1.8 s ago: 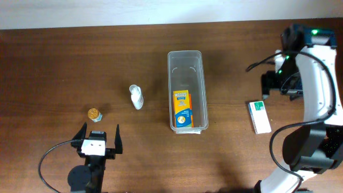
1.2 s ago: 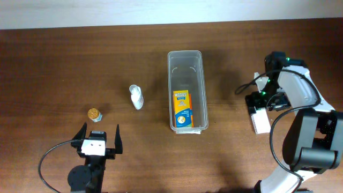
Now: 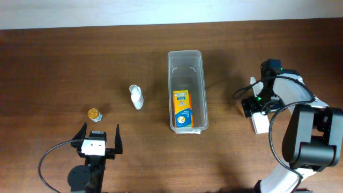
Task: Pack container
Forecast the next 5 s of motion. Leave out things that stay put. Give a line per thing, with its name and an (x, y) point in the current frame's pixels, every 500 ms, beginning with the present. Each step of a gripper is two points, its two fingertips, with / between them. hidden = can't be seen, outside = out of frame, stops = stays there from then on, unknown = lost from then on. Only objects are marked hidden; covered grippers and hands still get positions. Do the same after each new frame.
white Panadol box: (259, 117) (259, 117) (258, 118) (258, 115) (256, 102) (242, 83) (221, 79) (195, 84) (183, 85) (190, 80) (192, 80)
robot's right gripper: (246, 117)/(269, 113) (245, 121)/(268, 117) (249, 119)/(263, 117) (251, 118)/(262, 117) (248, 101)/(258, 101) (236, 80)/(244, 82) (217, 75)/(221, 79) (190, 79)/(195, 81) (193, 84)/(199, 86) (191, 75)/(198, 77) (195, 68)/(201, 68)

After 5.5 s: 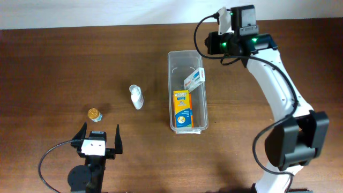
white Panadol box: (195, 80) (195, 80) (194, 81) (194, 82) (193, 82) (193, 82) (193, 82) (191, 84) (189, 84) (185, 84) (185, 84)
robot's right gripper: (206, 43)/(207, 43) (199, 55)/(199, 55) (202, 69)/(202, 69) (204, 62)/(204, 62) (206, 62)/(206, 62) (202, 65)/(202, 65) (201, 69)/(201, 69) (201, 71)/(201, 71) (197, 74)/(197, 74) (197, 80)/(197, 80) (198, 84)/(198, 84)

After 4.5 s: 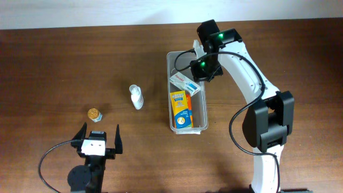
robot's right gripper: (197, 80)/(197, 80) (198, 84)/(198, 84) (197, 91)/(197, 91) (195, 96)/(195, 96) (194, 93)/(194, 93) (188, 93)/(188, 93) (189, 89)/(189, 89) (180, 53)/(185, 52) (157, 70)/(175, 63) (142, 62)/(165, 52) (146, 59)/(171, 55)

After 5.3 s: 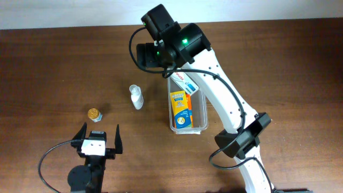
robot's left gripper: (87, 124)/(117, 125) (87, 124)/(117, 125) (87, 124)/(117, 125) (87, 124)/(117, 125) (87, 124)/(117, 125) (87, 124)/(117, 125) (85, 123)/(114, 124) (75, 115)/(109, 116) (72, 96)/(108, 101) (101, 47)/(130, 57) (112, 56)/(138, 59)
robot's right gripper: (141, 60)/(168, 60) (135, 64)/(163, 68) (153, 60)/(179, 66) (238, 35)/(263, 49) (303, 45)/(329, 61) (307, 57)/(331, 73) (308, 54)/(332, 70) stops

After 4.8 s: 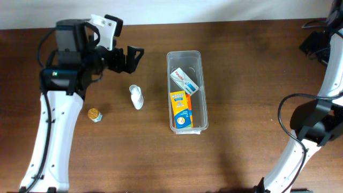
robot's left gripper: (116, 45)/(141, 52) (123, 64)/(149, 67) (126, 75)/(151, 78) (124, 86)/(149, 87) (125, 91)/(150, 92) (125, 91)/(150, 92) (126, 95)/(150, 97) (128, 95)/(148, 97) (131, 95)/(145, 97) (133, 96)/(143, 97) (134, 97)/(141, 98)

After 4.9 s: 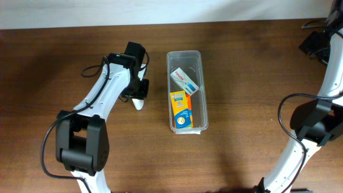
small white bottle: (137, 98) (138, 91) (145, 72) (163, 77) (186, 91) (195, 103) (194, 104) (193, 101) (196, 106) (197, 109) (198, 110)
robot's left gripper: (134, 97)/(141, 98) (134, 90)/(141, 91) (138, 67)/(146, 68) (175, 77)/(183, 77) (182, 88)/(190, 87) (192, 98)/(200, 98) (192, 102)/(200, 101) (190, 98)/(198, 97) (194, 104)/(201, 104) (195, 106)/(202, 107) (194, 107)/(203, 107)

